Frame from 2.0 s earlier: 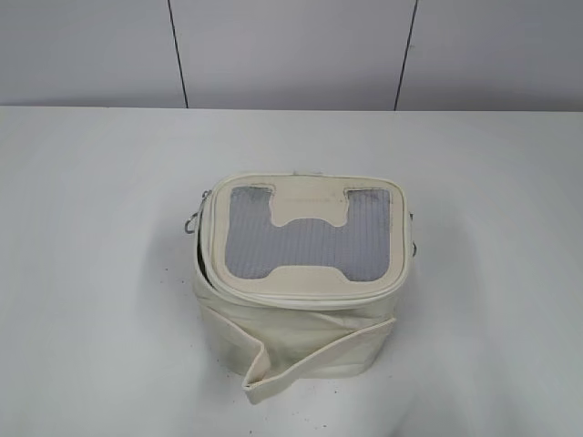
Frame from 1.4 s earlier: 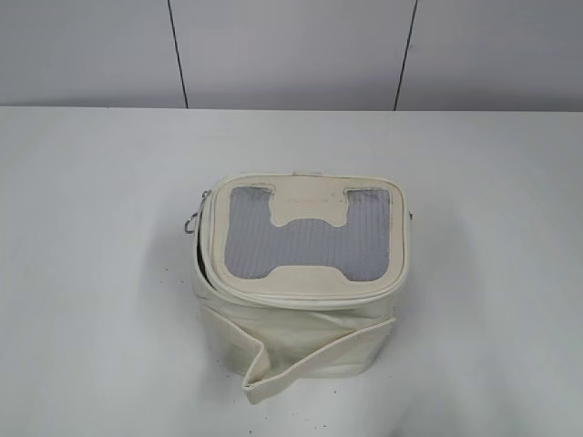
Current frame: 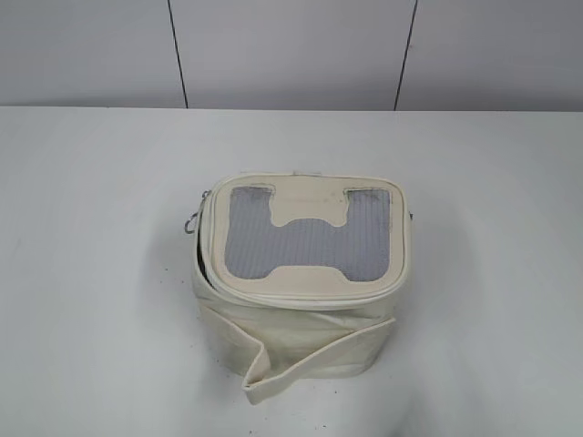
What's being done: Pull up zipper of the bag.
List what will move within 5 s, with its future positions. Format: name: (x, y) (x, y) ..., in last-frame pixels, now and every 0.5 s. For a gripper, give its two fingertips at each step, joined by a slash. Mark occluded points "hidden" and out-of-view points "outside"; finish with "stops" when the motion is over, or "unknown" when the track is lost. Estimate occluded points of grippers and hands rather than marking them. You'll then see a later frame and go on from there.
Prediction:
robot's left gripper: outside outside outside/(17, 134) (90, 176)/(108, 178) (124, 201)/(142, 211) (124, 190)/(144, 200) (124, 185)/(145, 194) (123, 178)/(147, 193) (140, 164)/(161, 202) (154, 198)/(171, 235) (171, 186)/(188, 224)
robot's right gripper: outside outside (533, 50)/(567, 24) (371, 55)/(388, 37) (261, 138)/(276, 121) (248, 169)/(260, 152) (245, 190)/(255, 179) (244, 190)/(245, 189) (248, 186)/(249, 184) stops

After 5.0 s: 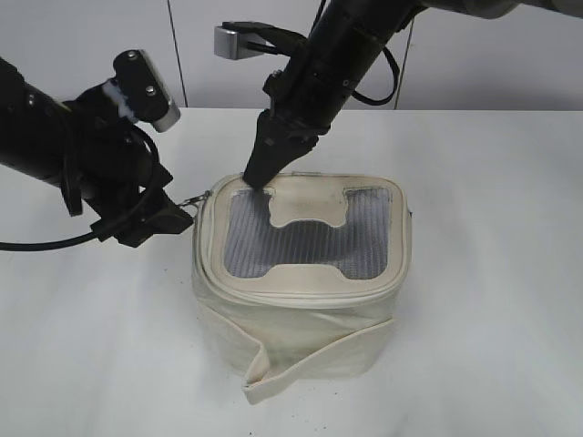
metal ring zipper pull: (189, 207) (187, 215) (187, 228) (186, 240) (221, 264) (270, 293) (319, 321) hidden hidden hidden hidden
robot's left gripper: (171, 186)/(188, 224) (180, 200)/(185, 212) (183, 234)/(183, 234) (176, 256)/(176, 256) (158, 294)/(158, 294) (220, 354)/(220, 354) (317, 347)/(317, 347) (335, 356)/(335, 356) (320, 336)/(334, 356) (261, 209)/(279, 229) (265, 126)/(292, 144)
robot's right gripper: (247, 186)/(249, 185) (247, 186)/(249, 185) (247, 186)/(249, 185) (249, 186)/(250, 185) (249, 186)/(250, 185) (249, 186)/(250, 185) (249, 186)/(250, 185) (249, 186)/(250, 185) (242, 187)/(255, 181) (275, 171)/(296, 159) (360, 114)/(383, 109)

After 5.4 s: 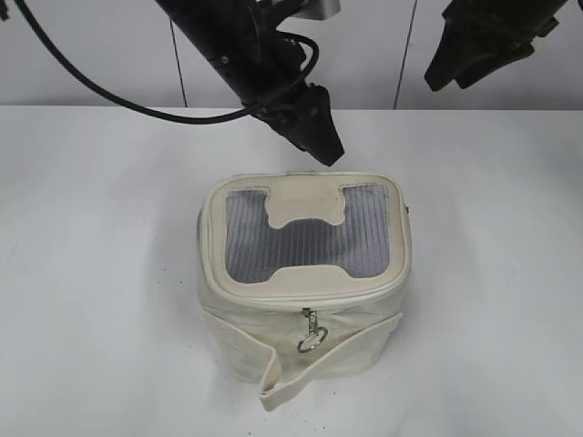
metal ring zipper pull: (407, 229) (407, 229) hidden hidden hidden hidden hidden hidden (402, 235) (405, 241) (413, 240)
robot's left gripper: (315, 143)/(337, 157) (338, 160)/(361, 171) (349, 177)/(373, 188) (358, 195)/(361, 197) (357, 191)/(360, 193) (351, 185)/(354, 187) (350, 184)/(353, 187) (347, 182)/(350, 184) stops
robot's right gripper: (424, 86)/(450, 85) (466, 126)/(493, 122) (467, 171)/(496, 170) (462, 176)/(490, 176) (452, 235)/(473, 227) (417, 249)/(432, 234) (388, 255)/(402, 241) (376, 234)/(377, 233) (397, 249)/(397, 249) (413, 259)/(413, 259) (425, 265)/(425, 265)

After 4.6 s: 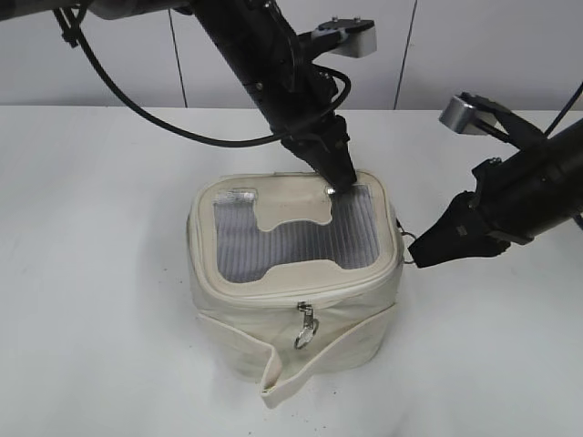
metal ring zipper pull: (306, 327) (308, 328) (307, 328) (304, 328) (287, 327) (270, 326) (272, 328) (289, 335) stops
metal ring zipper pull: (406, 242) (415, 242) (423, 260) (407, 318) hidden hidden hidden (310, 334) stops
robot's left gripper: (345, 182)/(348, 184) (346, 184)/(349, 186) (346, 184)/(349, 186) (346, 186)/(349, 188) (346, 189)/(348, 191) (344, 193)/(347, 195) (345, 190)/(347, 192) (330, 157)/(342, 166) (239, 76)/(258, 84) (58, 26)/(85, 30) outside
robot's right gripper: (414, 261)/(414, 261) (428, 267)/(428, 267) (446, 283)/(446, 283) (416, 370)/(416, 370) (287, 388)/(288, 387) (241, 369)/(241, 368) (265, 397)/(293, 365) (329, 273)/(374, 256) (442, 193)/(491, 192) (574, 212)/outside outside

